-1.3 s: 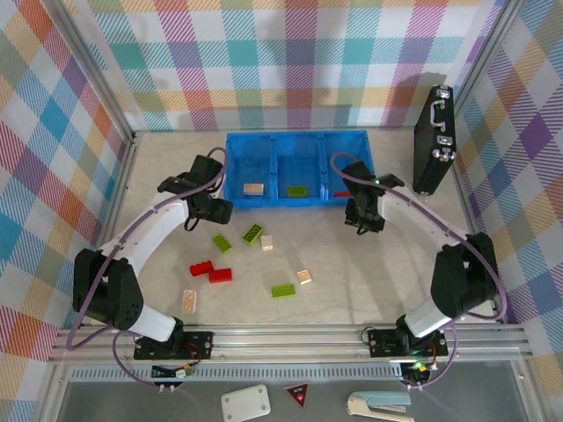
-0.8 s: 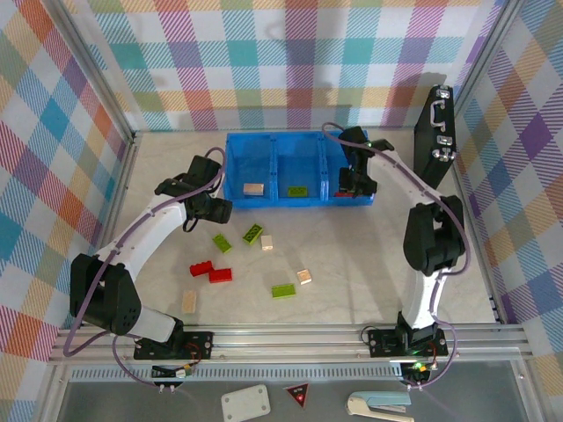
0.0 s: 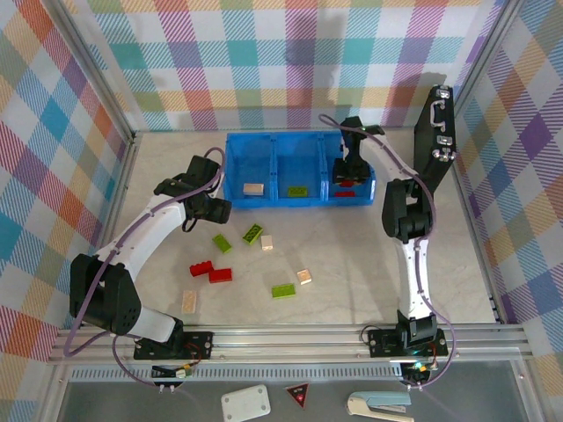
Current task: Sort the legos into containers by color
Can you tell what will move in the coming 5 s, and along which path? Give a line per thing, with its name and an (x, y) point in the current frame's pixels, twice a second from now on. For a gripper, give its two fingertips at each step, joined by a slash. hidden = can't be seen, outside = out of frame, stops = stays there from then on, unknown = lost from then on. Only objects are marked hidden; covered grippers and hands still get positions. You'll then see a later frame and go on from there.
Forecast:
robot's left gripper: (197, 205)/(221, 212) (196, 205)/(221, 212) (197, 205)/(221, 211) (205, 215)/(229, 220) (209, 250)/(233, 252) (205, 275)/(230, 273) (207, 280)/(231, 277) (208, 280)/(231, 278) (210, 280)/(230, 278) (211, 278)/(230, 276) (223, 266)/(241, 267)
robot's right gripper: (339, 183)/(352, 183) (337, 190)/(352, 190) (337, 187)/(354, 187) (341, 183)/(360, 184) (342, 203)/(360, 204) (342, 211)/(360, 213) (343, 214)/(361, 215) (344, 214)/(361, 215) (344, 215)/(362, 216) (345, 215)/(362, 216) (344, 208)/(362, 210)

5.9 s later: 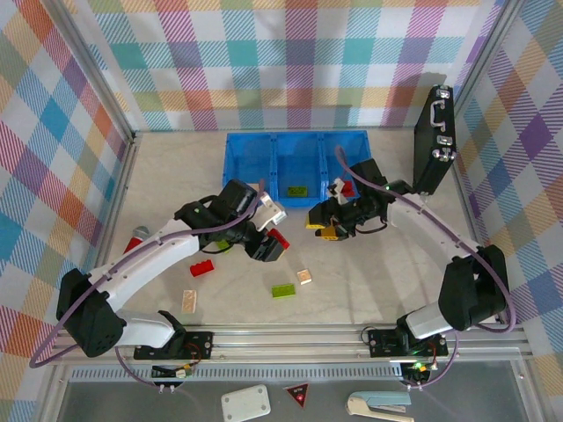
long red lego brick: (278, 239) (282, 239) (278, 244) (282, 240) (294, 231) (305, 222) (325, 205) (342, 179) (337, 170) (334, 172) (333, 172)
robot's left gripper: (271, 238)/(282, 251) (275, 238)/(284, 252) (271, 243)/(280, 257) (272, 239)/(281, 253) (271, 237)/(282, 254) (258, 233)/(273, 251) (238, 234)/(256, 249) stops
robot's right gripper: (306, 227)/(316, 234) (286, 237)/(296, 245) (279, 240)/(289, 247) (274, 244)/(282, 250) (276, 243)/(281, 247) (289, 231)/(294, 234) (329, 205)/(335, 207) (342, 179)/(347, 180) (336, 170)/(342, 171) (329, 175)/(335, 177) (328, 172)/(337, 175)

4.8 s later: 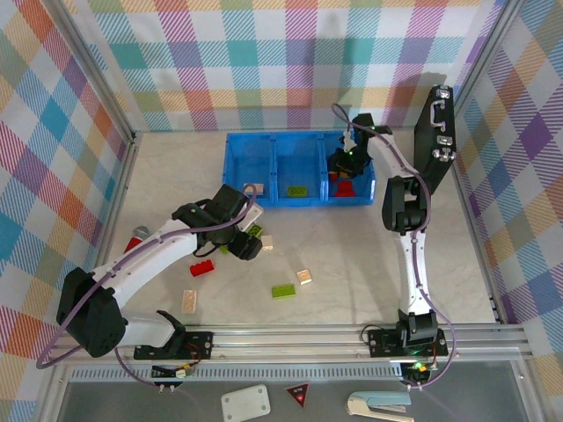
long red lego brick: (201, 268) (201, 268) (201, 268) (201, 268) (201, 268) (201, 268) (201, 268) (204, 267) (208, 257) hidden (272, 241)
robot's left gripper: (235, 233)/(254, 247) (235, 231)/(253, 245) (233, 232)/(252, 243) (220, 241)/(242, 246) (194, 256)/(220, 252) (180, 269)/(212, 258) (190, 272)/(217, 262) (194, 270)/(215, 263) (198, 264)/(217, 258) (219, 237)/(238, 236) (258, 232)/(272, 241)
robot's right gripper: (328, 172)/(337, 175) (329, 165)/(338, 168) (334, 171)/(344, 175) (340, 188)/(349, 192) (341, 206)/(351, 210) (341, 206)/(350, 209) (341, 206)/(350, 209) (342, 203)/(351, 207) (341, 203)/(350, 207) (328, 209)/(337, 213) (309, 220)/(317, 226)

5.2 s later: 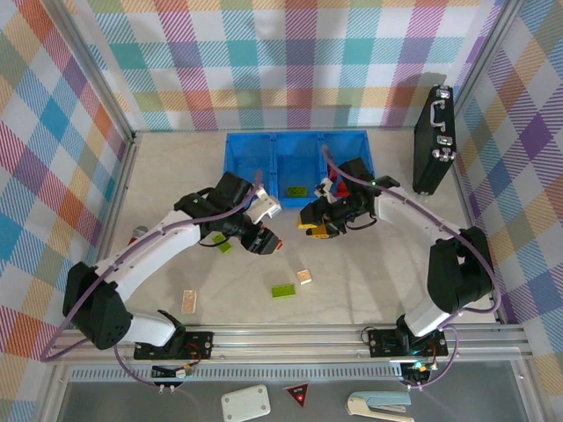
long red lego brick: (272, 241) (271, 243) (271, 244) (271, 246) (272, 246) (272, 246) (286, 239) (303, 229) (320, 220) (341, 183) (346, 172)
robot's left gripper: (265, 233)/(277, 245) (270, 235)/(277, 251) stops
robot's right gripper: (298, 227)/(307, 233) (276, 237)/(288, 246) (273, 242)/(287, 251) (269, 239)/(281, 247) (271, 245)/(283, 254) (269, 245)/(280, 253) (271, 246)/(279, 251) (286, 241)/(294, 245) (318, 218)/(328, 220) (341, 184)/(351, 184) (346, 166)/(356, 166)

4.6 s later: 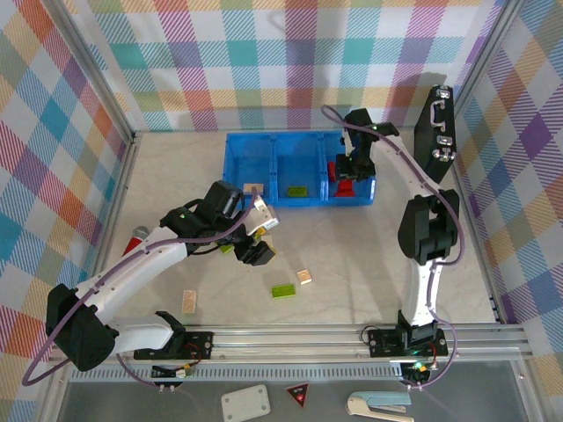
robot's left gripper: (265, 233)/(274, 253) (264, 233)/(273, 253) (264, 235)/(274, 254) (263, 235)/(273, 254) (249, 223)/(266, 238) (229, 236)/(251, 241) (208, 259)/(232, 259) (184, 279)/(212, 268) (180, 303)/(208, 284) (188, 305)/(208, 290) (191, 304)/(206, 294)
robot's right gripper: (342, 178)/(352, 178) (346, 167)/(356, 166) (341, 168)/(352, 167) (340, 168)/(353, 167) (343, 165)/(357, 165) (343, 180)/(358, 182) (342, 198)/(356, 200) (343, 208)/(357, 211) (343, 214)/(357, 216) stops

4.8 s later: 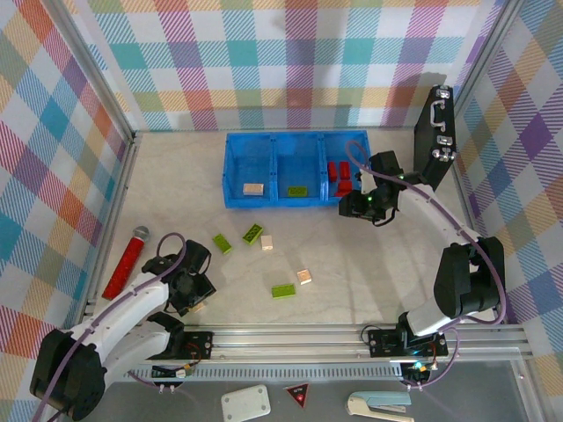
long beige lego brick: (194, 302) (198, 294) (202, 286) (212, 260) (227, 227) (242, 193) (245, 176) (245, 171) stops
robot's left gripper: (190, 306)/(207, 293) (193, 304)/(205, 295) (198, 293)/(207, 287) (207, 263)/(217, 259) (221, 230)/(232, 228) (237, 192)/(247, 192) (241, 175)/(251, 176) (239, 168)/(248, 169) (239, 172)/(248, 173) (238, 172)/(250, 174) (238, 160)/(251, 161)
robot's right gripper: (341, 213)/(355, 215) (342, 216)/(356, 218) (342, 216)/(356, 219) (344, 216)/(358, 219) (349, 220)/(363, 222) (353, 221)/(368, 223) (357, 224)/(373, 225) stops

